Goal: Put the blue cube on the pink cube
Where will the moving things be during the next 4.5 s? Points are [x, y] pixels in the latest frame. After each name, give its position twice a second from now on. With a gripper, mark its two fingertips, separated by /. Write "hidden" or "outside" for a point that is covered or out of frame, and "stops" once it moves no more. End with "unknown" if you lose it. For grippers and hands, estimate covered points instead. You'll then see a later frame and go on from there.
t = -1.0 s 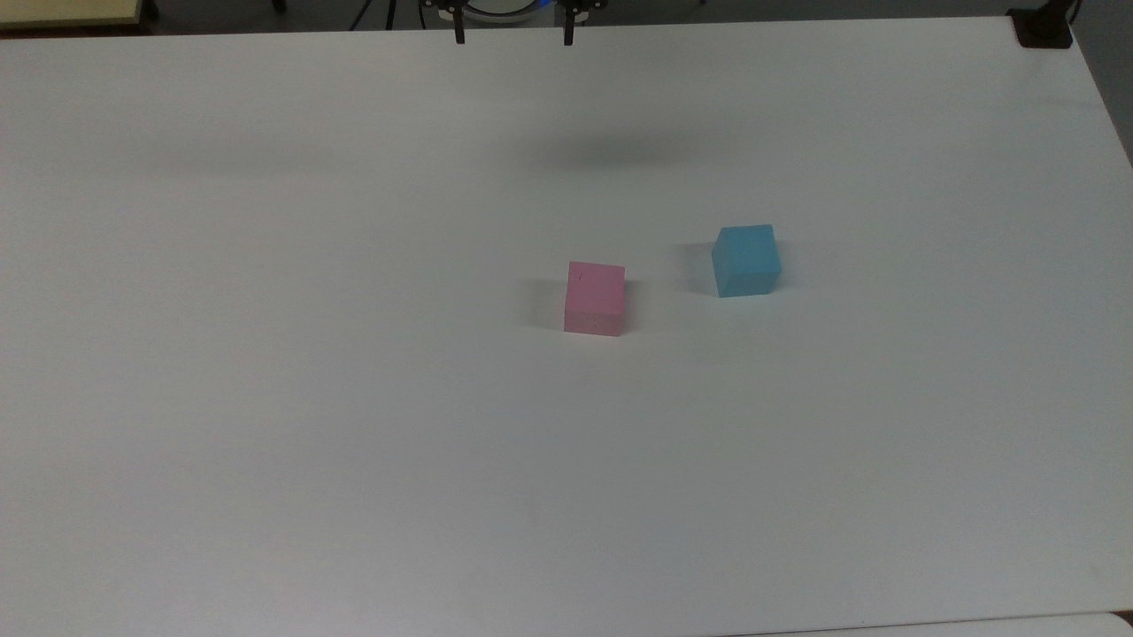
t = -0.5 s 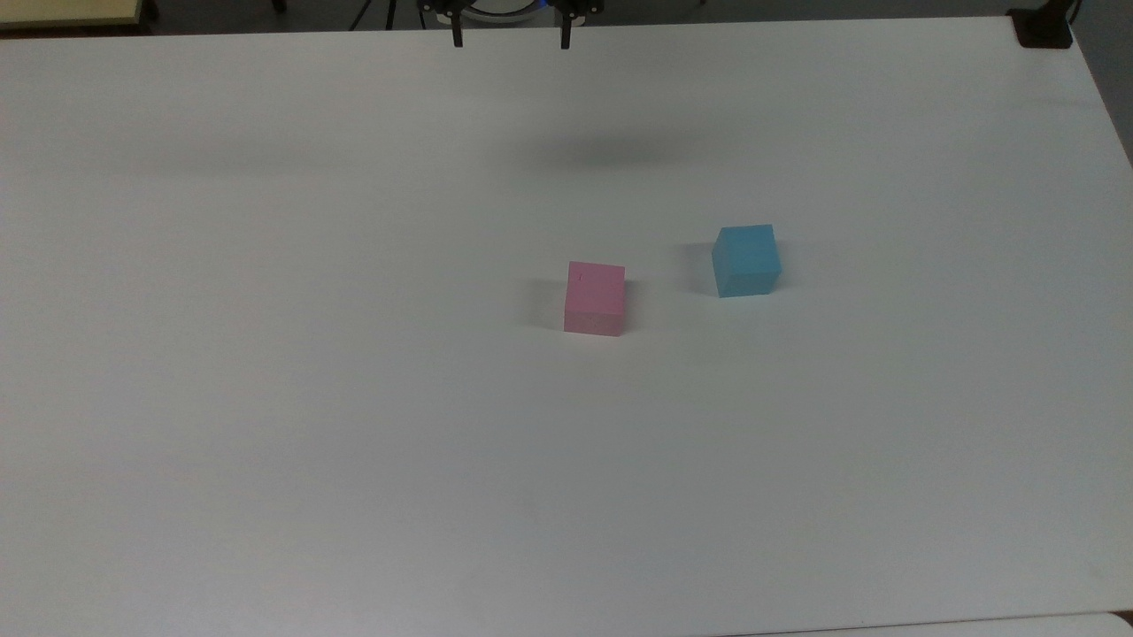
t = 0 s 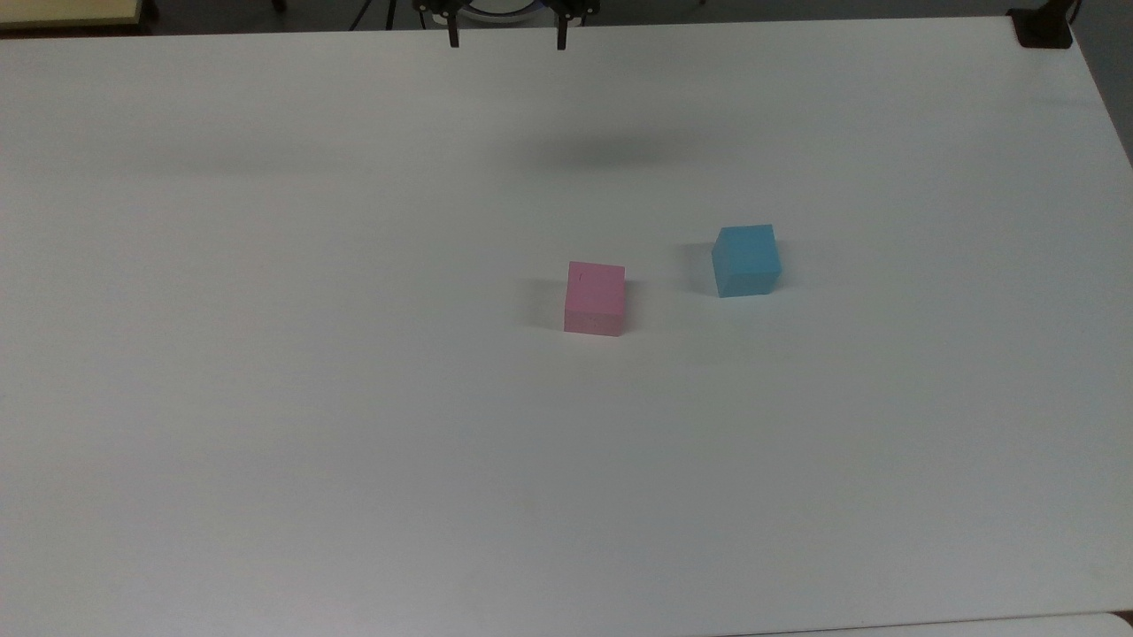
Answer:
blue cube: [747, 260] [747, 260] [747, 260] [747, 260] [745, 263] [697, 269] [634, 273] [606, 267] [594, 265] [595, 265]
black two-finger gripper: [455, 46]/[561, 50] [562, 123]/[660, 121] [657, 191]/[746, 186] [698, 234]/[781, 230] [711, 256]/[776, 252] [670, 266]/[726, 260] [604, 268]/[663, 267] [576, 263]/[636, 267] [552, 252]/[628, 265] [540, 244]/[632, 262]

